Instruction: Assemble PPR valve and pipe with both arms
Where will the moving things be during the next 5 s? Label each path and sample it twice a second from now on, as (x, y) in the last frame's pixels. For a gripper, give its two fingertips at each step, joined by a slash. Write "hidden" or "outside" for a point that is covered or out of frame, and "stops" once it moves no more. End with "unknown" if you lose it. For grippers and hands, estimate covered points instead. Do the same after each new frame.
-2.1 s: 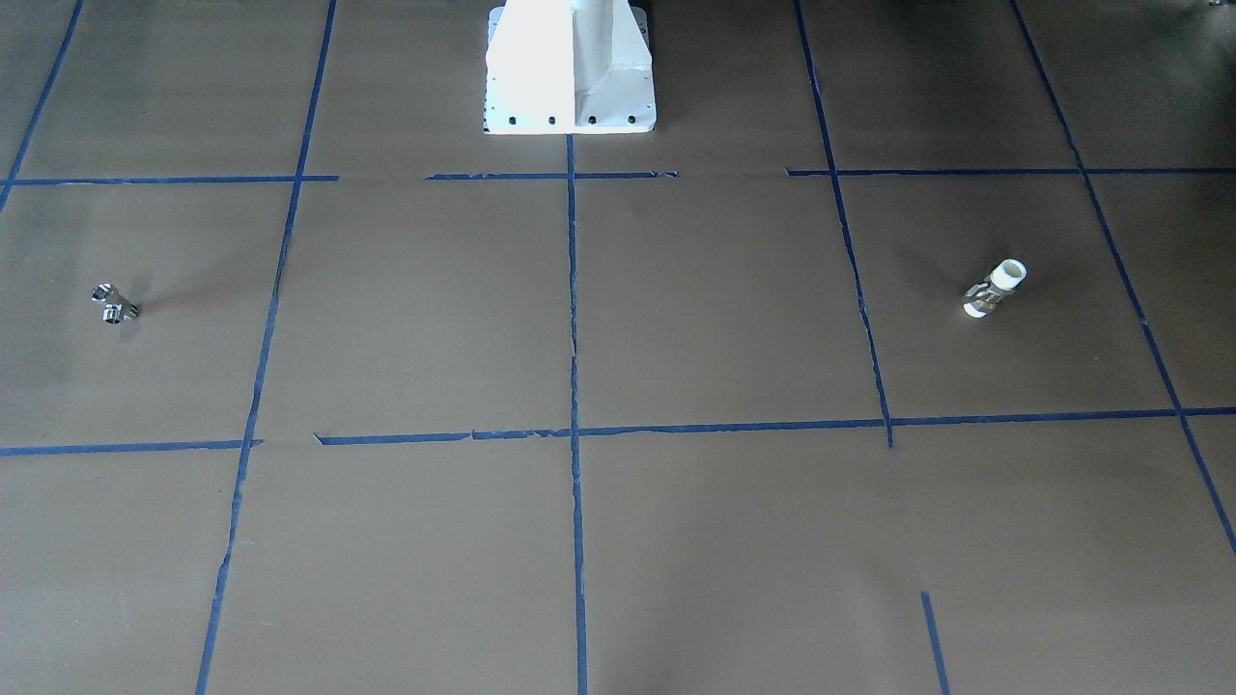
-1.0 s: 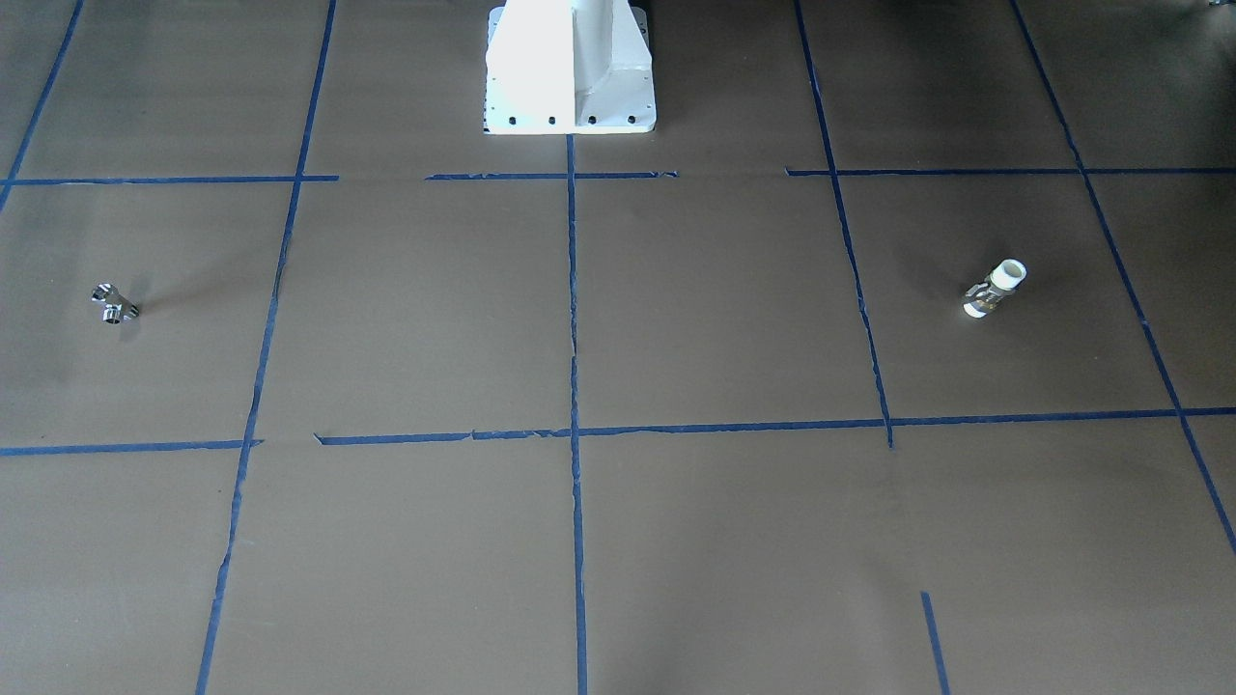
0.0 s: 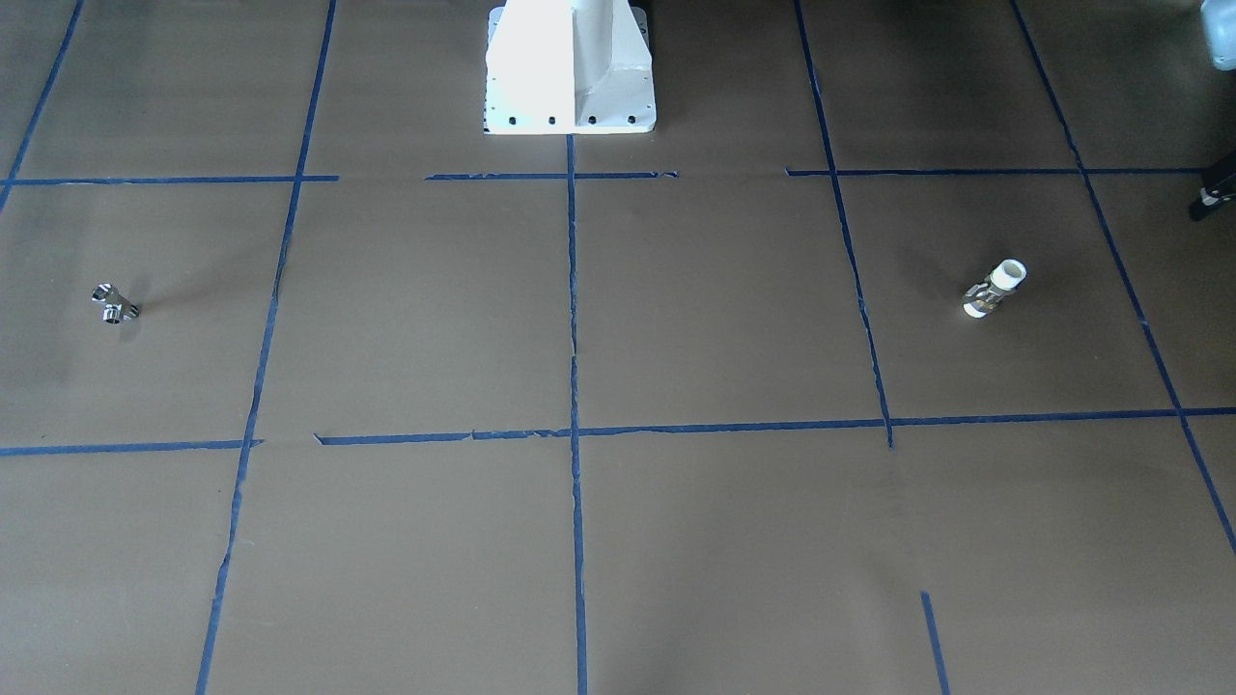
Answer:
white PPR valve with metal body: (995, 288) (995, 288) (995, 288) (995, 288) (995, 288) (995, 288) (980, 288) (963, 288) (889, 291) (751, 297) (612, 303)
robot's left gripper: outside/(1195, 214) (1157, 253)/(1088, 243) (1073, 262)/(1008, 262) (1054, 267)/(989, 266) (1051, 269)/(987, 268) (1042, 275)/(980, 274) (1023, 277)/(986, 276) (1005, 275)/(980, 274) (912, 275)/(888, 272) (719, 261)/(694, 257) (609, 283)/(582, 281)

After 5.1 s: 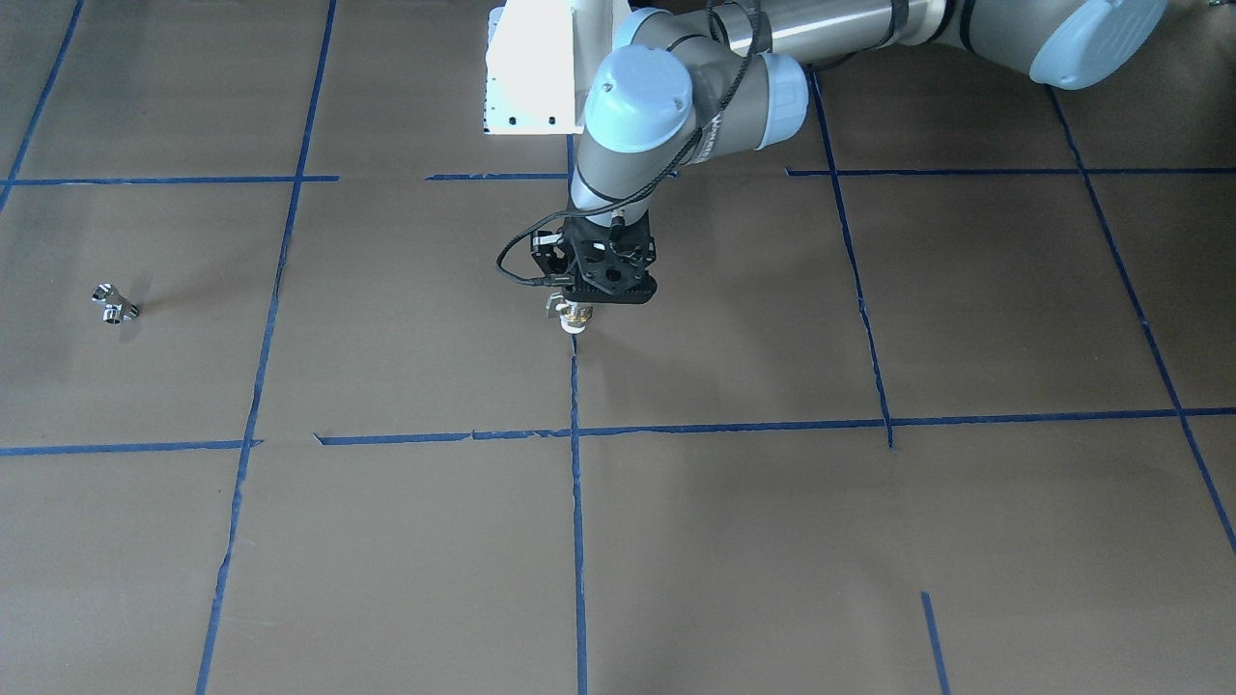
robot's left gripper: (596, 289)/(569, 288) (587, 294)/(560, 294) (589, 294)/(562, 295) (587, 294)/(560, 296) (586, 294)/(560, 296) (596, 292)/(553, 295) (614, 276)/(544, 276) (654, 246)/(584, 241) (673, 237)/(604, 233) (683, 231)/(614, 226) (684, 231)/(615, 226)
robot's right gripper: outside outside outside outside outside outside outside outside (91, 292)/(28, 300) (138, 287)/(74, 295) (157, 287)/(96, 295)

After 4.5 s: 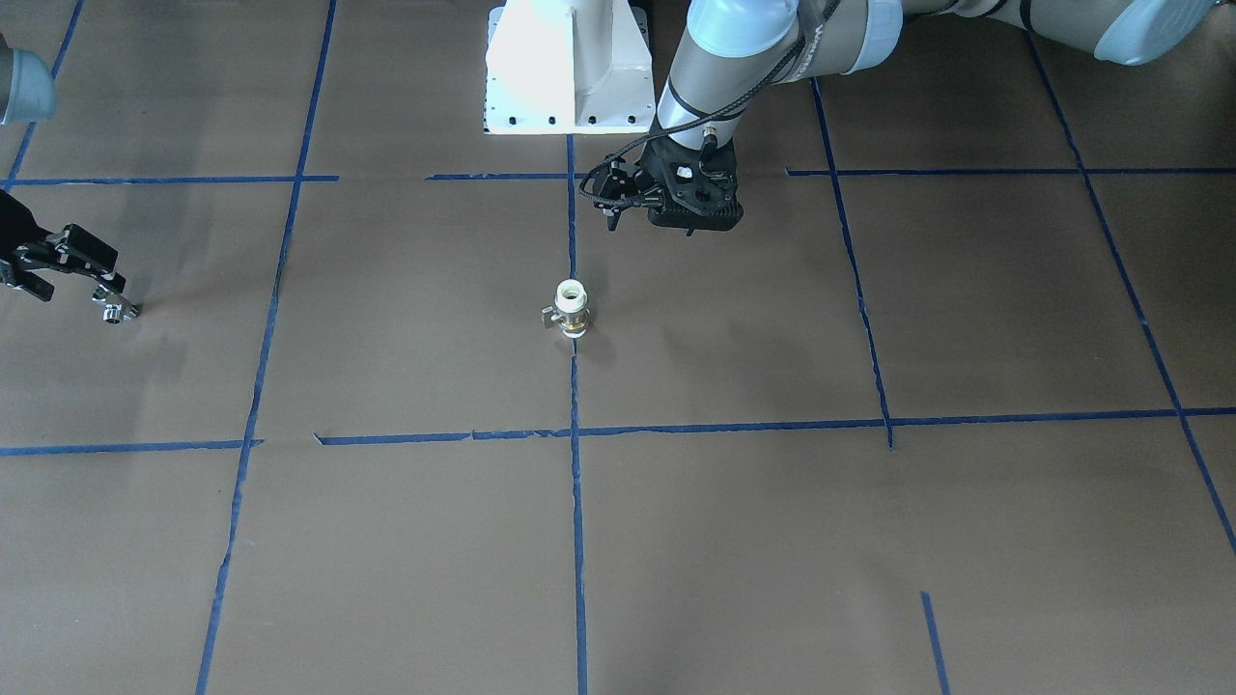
small chrome pipe fitting: (114, 303) (114, 303) (114, 303) (158, 306) (232, 311) (305, 316) (388, 306) (472, 293) (548, 282) (558, 282) (562, 280)
robot's left gripper: (683, 231)/(614, 227) (684, 231)/(615, 226) (684, 231)/(615, 226) (684, 231)/(615, 226) (687, 227)/(618, 221) (708, 217)/(640, 210) (720, 214)/(652, 208) stops
robot's right gripper: (135, 287)/(71, 295) (157, 287)/(95, 295) (155, 291)/(108, 296) (148, 293)/(128, 296) (194, 299)/(175, 301) (315, 304)/(298, 304) (462, 291)/(444, 289) (546, 276)/(527, 272) (575, 269)/(555, 264) (584, 267)/(565, 262) (588, 268)/(569, 263)

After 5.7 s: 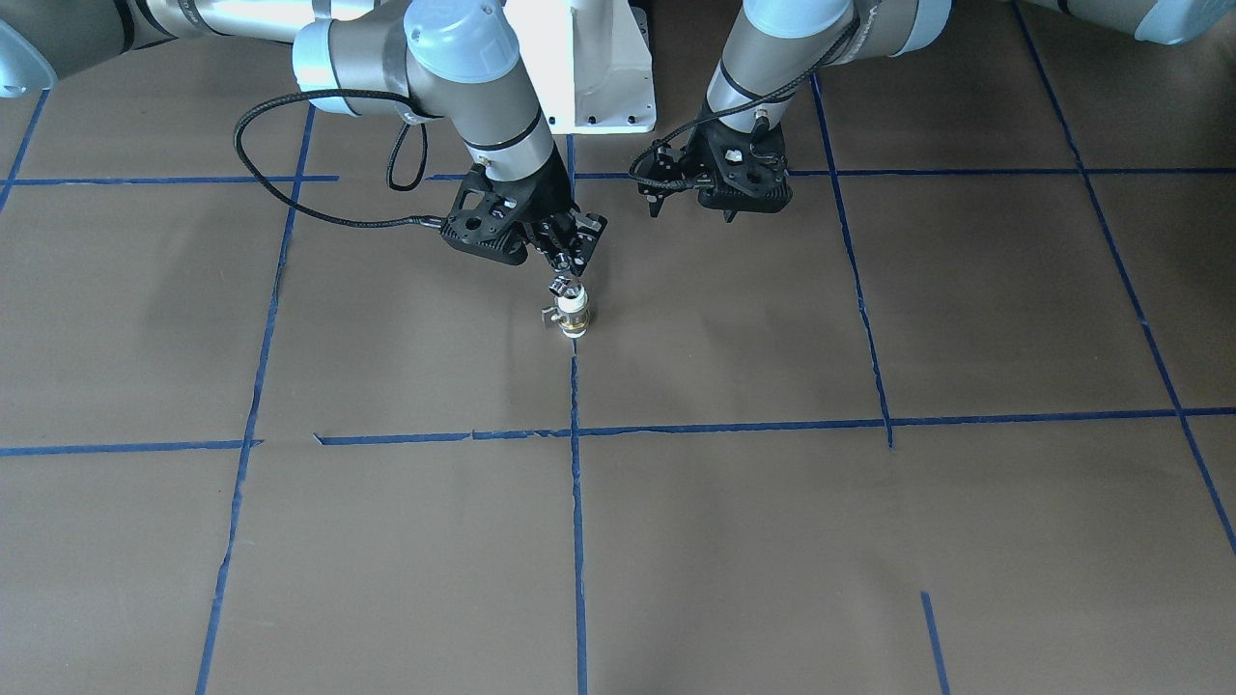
robot's left gripper: (723, 218)/(655, 213) (723, 218)/(655, 213) (722, 217)/(655, 212) (722, 216)/(655, 212) (723, 217)/(655, 212) (726, 217)/(659, 212) (766, 221)/(698, 217) (831, 231)/(764, 223) (918, 244)/(848, 230) (1082, 240)/(1008, 219) outside/(1160, 196)
robot's right gripper: (590, 265)/(571, 260) (589, 265)/(570, 260) (589, 266)/(569, 261) (591, 269)/(563, 262) (597, 270)/(558, 259) (575, 257)/(515, 243) (410, 231)/(349, 219) (232, 254)/(159, 247) (92, 254)/(14, 254) outside outside

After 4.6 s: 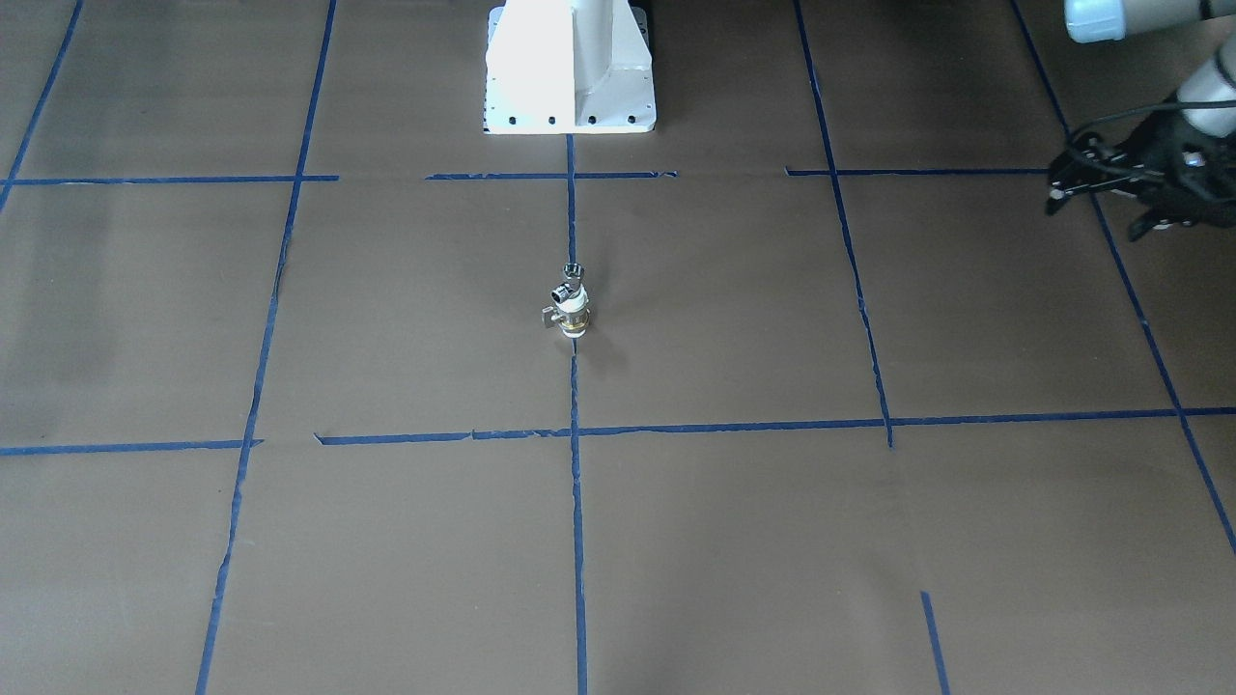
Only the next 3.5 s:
robot's left gripper: (1127, 235)/(1051, 212) outside/(1179, 192) outside/(1199, 171) outside/(1221, 146) outside outside/(1230, 165) stops

